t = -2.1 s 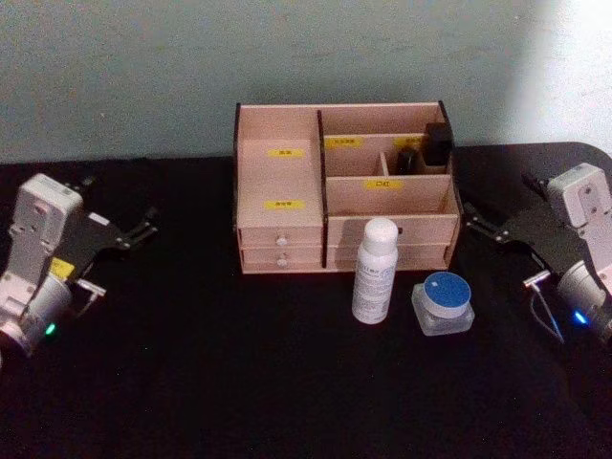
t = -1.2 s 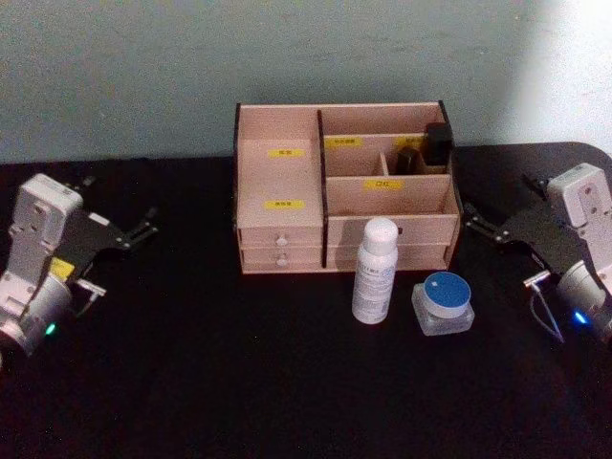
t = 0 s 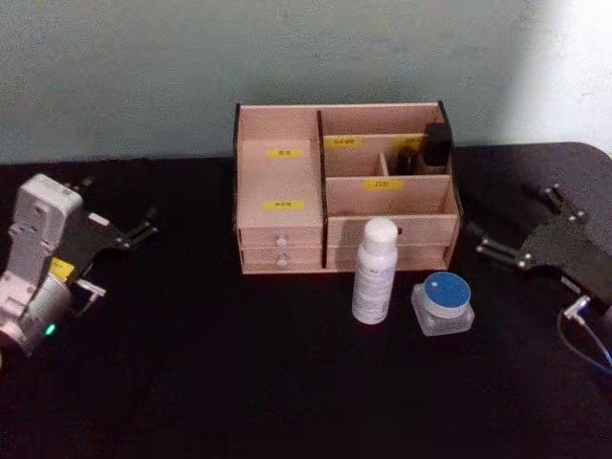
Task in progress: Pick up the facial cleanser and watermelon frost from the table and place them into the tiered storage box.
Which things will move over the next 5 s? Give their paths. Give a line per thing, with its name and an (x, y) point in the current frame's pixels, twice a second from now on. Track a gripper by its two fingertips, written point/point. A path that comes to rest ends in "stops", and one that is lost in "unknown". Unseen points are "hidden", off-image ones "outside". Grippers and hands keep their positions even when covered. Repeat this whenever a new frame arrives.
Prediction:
white cleanser bottle: (375, 272) (375, 272) (375, 272) (375, 272) (375, 272) (375, 272) (375, 272) (374, 273) (372, 261) (376, 194) (385, 132)
robot's right gripper: (474, 225)/(526, 182) (436, 276)/(477, 226) (400, 297)/(434, 246) (372, 289)/(405, 243) (355, 281)/(389, 238) (354, 281)/(387, 239) (355, 278)/(385, 241) (360, 271)/(380, 246) (356, 271)/(375, 244) (362, 186)/(385, 161) (371, 125)/(398, 104)

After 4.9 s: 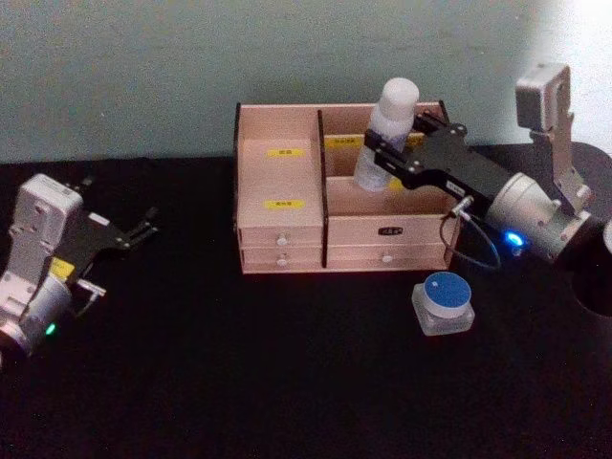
white cleanser bottle: (386, 135) (382, 121) (376, 131) (371, 141) (369, 148) (370, 151) (362, 150) stops
robot's right gripper: (371, 133)/(399, 112) (366, 117)/(393, 98) (359, 120)/(385, 101) (356, 135)/(381, 117) (355, 148)/(379, 131) (356, 148)/(380, 131) (349, 153)/(388, 126) (353, 143)/(395, 112) (395, 150)/(439, 115) (440, 213)/(485, 179) (446, 277)/(489, 243)

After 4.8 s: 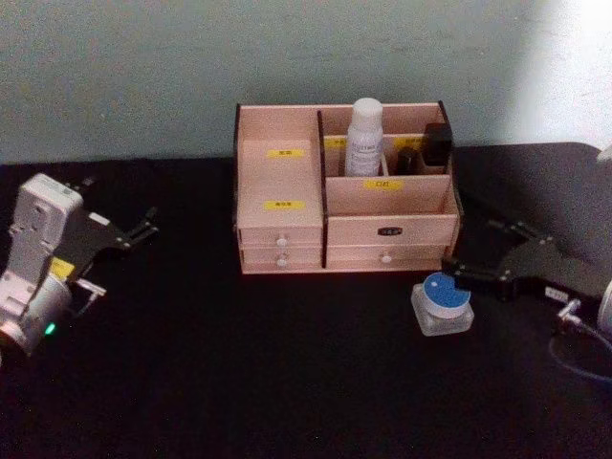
clear jar with blue lid: (443, 304) (443, 304) (443, 304) (443, 304) (443, 304) (442, 304) (441, 304) (440, 304) (434, 299) (413, 279) (385, 254)
robot's right gripper: (447, 258)/(490, 225) (444, 290)/(485, 257) (437, 309)/(477, 275) (432, 313)/(471, 279) (432, 312)/(471, 279) (432, 312)/(471, 279) (437, 306)/(464, 283) (437, 306)/(464, 283) (433, 300)/(459, 276) (416, 281)/(440, 254) (388, 257)/(411, 228)

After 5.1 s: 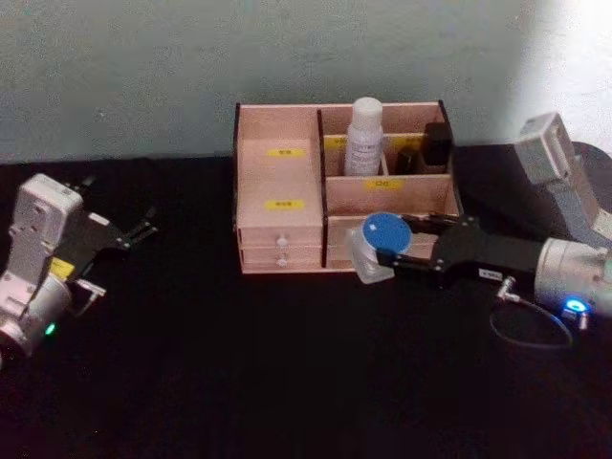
clear jar with blue lid: (379, 249) (344, 218) (309, 194) (302, 191) (294, 188) (288, 186) stops
robot's right gripper: (382, 250)/(404, 221) (346, 221)/(367, 190) (306, 193)/(327, 164) (291, 187)/(313, 160) (284, 188)/(306, 163) (286, 184)/(308, 160) (283, 187)/(310, 158) (281, 191)/(314, 155) (297, 170)/(332, 131) (408, 193)/(450, 158) (531, 172)/(589, 152)

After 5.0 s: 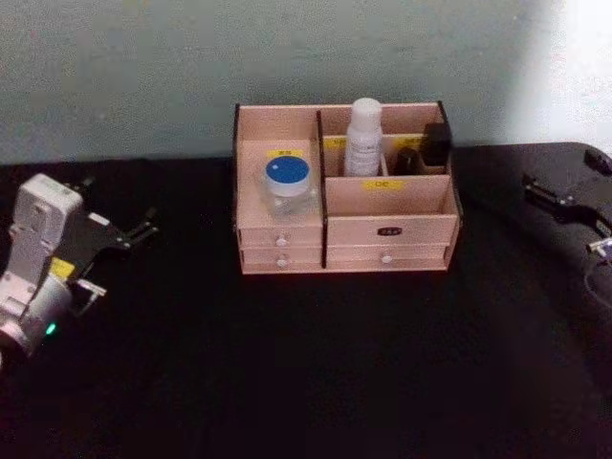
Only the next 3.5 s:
robot's right gripper: (531, 172)/(589, 152) (506, 214)/(562, 194) stops

